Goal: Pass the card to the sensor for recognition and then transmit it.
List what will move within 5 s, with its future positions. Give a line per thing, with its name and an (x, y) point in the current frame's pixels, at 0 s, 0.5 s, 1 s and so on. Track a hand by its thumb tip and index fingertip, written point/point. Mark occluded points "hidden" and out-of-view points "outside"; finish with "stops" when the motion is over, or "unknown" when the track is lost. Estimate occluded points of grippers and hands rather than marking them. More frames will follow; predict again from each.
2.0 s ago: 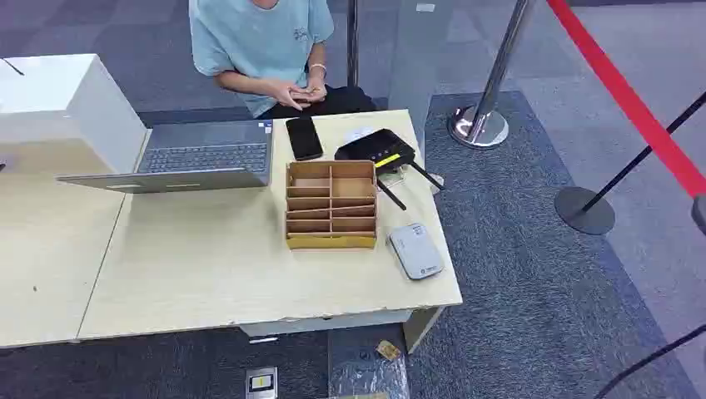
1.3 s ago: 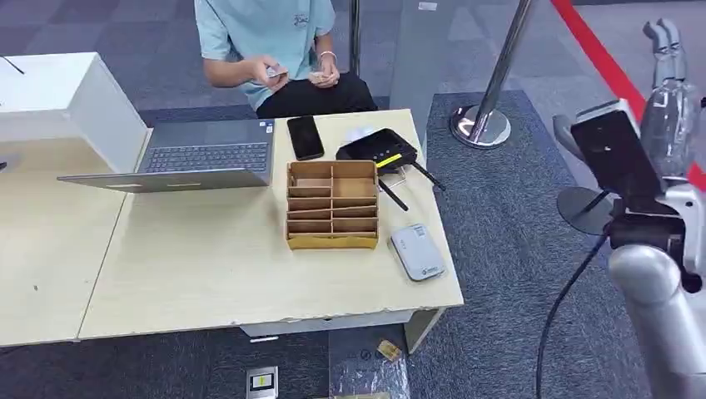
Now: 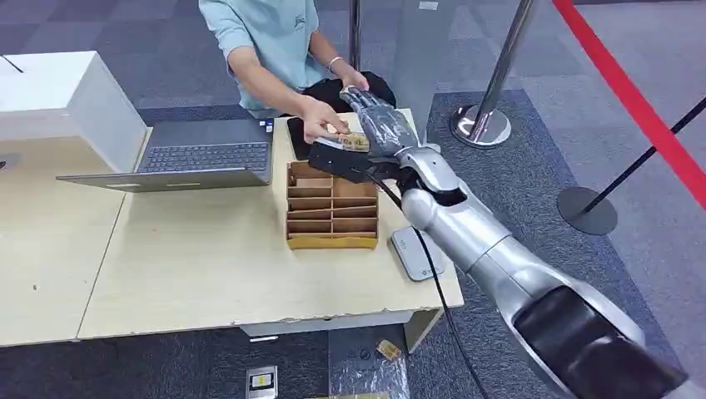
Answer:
small tan card: (353, 142) (336, 158) (331, 147) (336, 140) (365, 150) (410, 168) (430, 184) (431, 199) (431, 215) (434, 227) (434, 224)
five-fingered robot hand: (340, 144)/(343, 94) (329, 161)/(327, 114) (333, 158)/(334, 141) (341, 149)/(341, 130) (369, 157)/(372, 140) (414, 177)/(421, 163) (432, 192)/(439, 181) (432, 207)/(439, 196) (433, 223)/(440, 212) (436, 235)/(443, 225) (436, 232)/(444, 221)
left hand of person in light blue shirt: (339, 137)/(349, 131) (324, 153)/(332, 147) (314, 155)/(320, 149) (312, 99)/(319, 94) (308, 87)/(312, 92) (301, 93)/(299, 105) (300, 93)/(299, 106) (304, 97)/(305, 109) (307, 103)/(309, 112) (309, 107)/(312, 114) (305, 107)/(306, 115)
right hand of person in light blue shirt: (345, 85)/(353, 96) (344, 85)/(352, 100) (339, 90)/(344, 106) (334, 95)/(334, 108) (317, 96)/(313, 106) (304, 97)/(298, 106) (303, 97)/(298, 106) (307, 99)/(304, 107) (312, 103)/(311, 111) (317, 106)/(317, 114) (317, 107)/(316, 115)

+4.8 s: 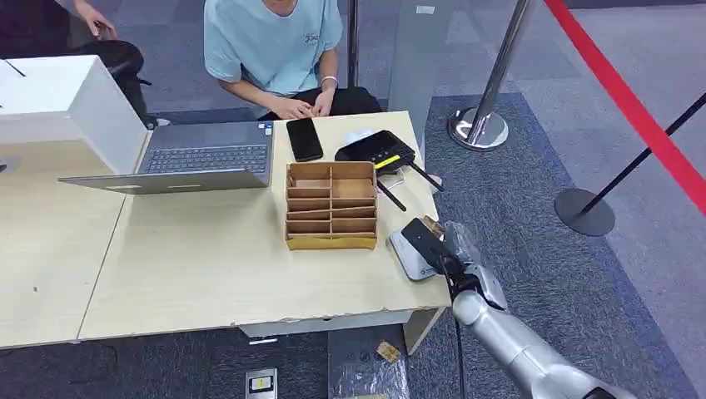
small tan card: (434, 228) (434, 217) (424, 171) (405, 127) (357, 100) (325, 107) (305, 101) hidden hidden hidden hidden
five-fingered robot hand: (436, 236)/(445, 226) (436, 226)/(443, 214) (425, 181)/(433, 165) (406, 138)/(414, 119) (361, 112)/(366, 89) (334, 120)/(329, 99) (319, 130)/(309, 100) (339, 126)/(336, 79) (344, 121)/(344, 63) (341, 131)/(338, 79) (342, 146)/(340, 112)
left hand of person in light blue shirt: (308, 107)/(310, 115) (301, 107)/(300, 116) (304, 107)/(306, 115) (308, 100)/(309, 113) (311, 77)/(306, 106) (303, 98)/(304, 112) (300, 99)/(302, 106) (271, 91)/(266, 103) (240, 107)/(229, 123) (242, 105)/(233, 120) (258, 87)/(256, 99)
left hand of person in black shirt: outside outside outside (143, 89)/(152, 110) (157, 100)/(157, 112) (157, 104)/(156, 115) (153, 107)/(152, 118) outside outside outside outside
right hand of person in black shirt: (96, 34)/(114, 37) (145, 69)/(169, 94) (146, 72)/(169, 91) (158, 70)/(177, 83) (199, 52)/(207, 58) outside outside (175, 73)/(185, 83) (165, 71)/(175, 79) (126, 61)/(128, 66) (71, 47)/(60, 47)

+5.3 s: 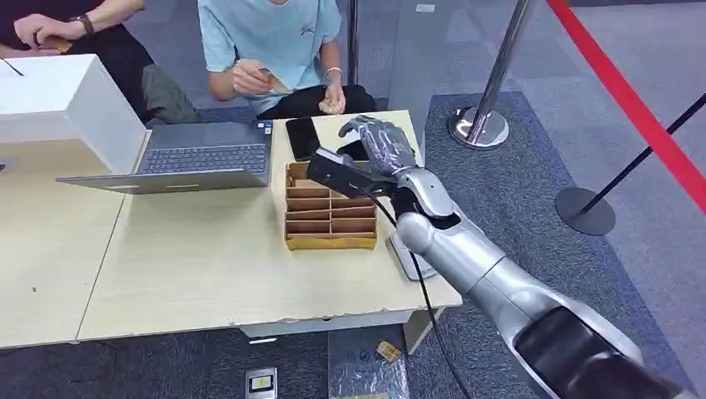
small tan card: (275, 83) (334, 177) hidden hidden hidden hidden hidden hidden hidden hidden (329, 106)
wooden compartment organizer: (332, 205) (332, 205) (332, 205) (332, 205) (332, 205) (332, 208) (331, 214) stops
five-fingered robot hand: (343, 155)/(341, 132) (365, 163)/(366, 143) (370, 177)/(371, 159) (371, 189)/(373, 164) (360, 201)/(360, 170) (349, 211)/(345, 188) (349, 214)/(346, 193) (349, 216)/(347, 199) (345, 195)/(342, 176) (340, 157)/(333, 132) (334, 120)/(324, 89)
left hand of person in light blue shirt: (268, 76)/(270, 86) (330, 170)/(331, 180) (343, 199)/(344, 219) (310, 126)/(309, 145) (301, 84)/(299, 93) (306, 90)/(303, 100) (306, 94)/(302, 103) (305, 99)/(301, 107) (310, 98)/(308, 111) (318, 95)/(319, 117) (327, 91)/(330, 122)
right hand of person in light blue shirt: (327, 101)/(328, 111) (330, 106)/(331, 114) (330, 107)/(331, 115) (327, 102)/(326, 111) (325, 96)/(321, 108) (325, 97)/(322, 109) (325, 98)/(322, 110) (325, 99)/(322, 110) (325, 96)/(322, 107) (323, 91)/(322, 103) (322, 86)/(322, 98)
left hand of person in black shirt: (53, 50)/(58, 54) (53, 45)/(61, 52) (39, 46)/(43, 54) outside outside (23, 17)/(20, 29) (35, 24)/(34, 36) (48, 30)/(48, 43) (52, 38)/(54, 48) (49, 46)/(54, 53) (47, 54)/(54, 57)
right hand of person in black shirt: (39, 39)/(20, 35) (32, 36)/(15, 36) (21, 33)/(5, 25) (40, 39)/(26, 34) (55, 50)/(45, 50) (57, 53)/(48, 55) (61, 52)/(53, 56) (65, 52)/(58, 57) stops

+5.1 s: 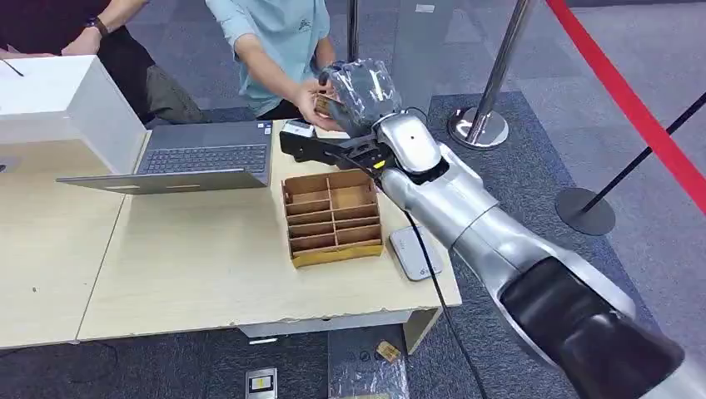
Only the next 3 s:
five-fingered robot hand: (333, 112)/(322, 80) (330, 138)/(310, 72) (414, 155)/(407, 81) (520, 170)/(531, 94) outside outside outside
left hand of person in light blue shirt: (329, 90)/(332, 123) (320, 78)/(323, 93) (320, 84)/(320, 95) (321, 95)/(319, 106) (322, 100)/(320, 111) stops
right hand of person in light blue shirt: (322, 85)/(322, 97) outside outside (333, 99)/(330, 111) (332, 100)/(329, 111) stops
left hand of person in black shirt: (46, 55)/(54, 58) outside outside (64, 15)/(68, 28) outside outside outside
right hand of person in black shirt: (68, 52)/(63, 58) (105, 69)/(113, 80) (111, 66)/(120, 77) (109, 57)/(115, 67) (103, 42)/(113, 51) (95, 23)/(113, 32) (88, 8)/(113, 17)

